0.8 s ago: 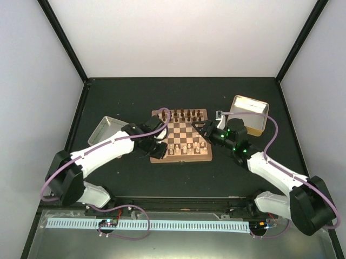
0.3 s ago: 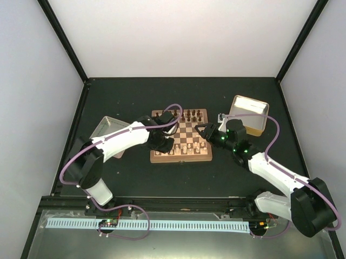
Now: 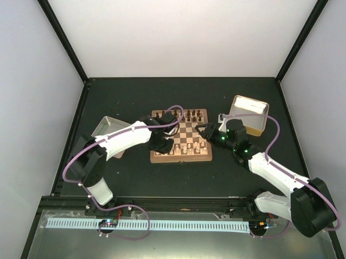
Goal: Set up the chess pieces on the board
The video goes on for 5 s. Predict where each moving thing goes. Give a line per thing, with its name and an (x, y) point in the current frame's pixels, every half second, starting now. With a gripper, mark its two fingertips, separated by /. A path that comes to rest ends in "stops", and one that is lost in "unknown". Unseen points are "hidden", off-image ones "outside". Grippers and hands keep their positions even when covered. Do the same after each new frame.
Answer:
white pawn: (198, 136) (198, 136) (198, 136) (198, 136) (198, 136) hidden hidden hidden hidden (175, 129) (176, 131)
left gripper: (164, 149)/(166, 146) (164, 151)/(167, 147) (161, 148)/(163, 143) (151, 140)/(151, 134) (149, 137)/(150, 130) (150, 137)/(152, 130) (151, 138)/(152, 130) (154, 138)/(156, 130) (162, 137)/(165, 129) (173, 131)/(174, 128) (175, 132)/(175, 130)
right gripper: (195, 128)/(197, 126) (196, 128)/(198, 126) (196, 130)/(198, 127) (200, 135)/(200, 131) (199, 136)/(199, 131) (198, 137)/(197, 132) (197, 137)/(196, 133) (195, 134)/(194, 131) (187, 130)/(186, 127) (175, 133)/(175, 130) (175, 136)/(176, 131)

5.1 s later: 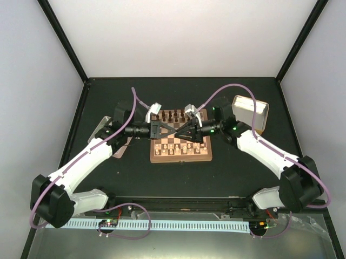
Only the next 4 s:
white pawn: (176, 131) (167, 132) hidden hidden hidden hidden hidden hidden (183, 145)
left gripper: (176, 132)/(176, 130) (168, 132)/(168, 130) (180, 134)/(181, 131) (183, 142)/(185, 138) (182, 146)/(183, 143) (182, 146)/(183, 143) (176, 146)/(178, 142) (160, 144)/(162, 137) (143, 142)/(146, 133)
right gripper: (175, 136)/(176, 131) (180, 136)/(186, 128) (214, 137)/(214, 129) (218, 140)/(219, 131) (215, 140)/(216, 132) (213, 140)/(215, 131) (215, 139)/(217, 130) (221, 137)/(222, 127) (228, 134)/(228, 124)

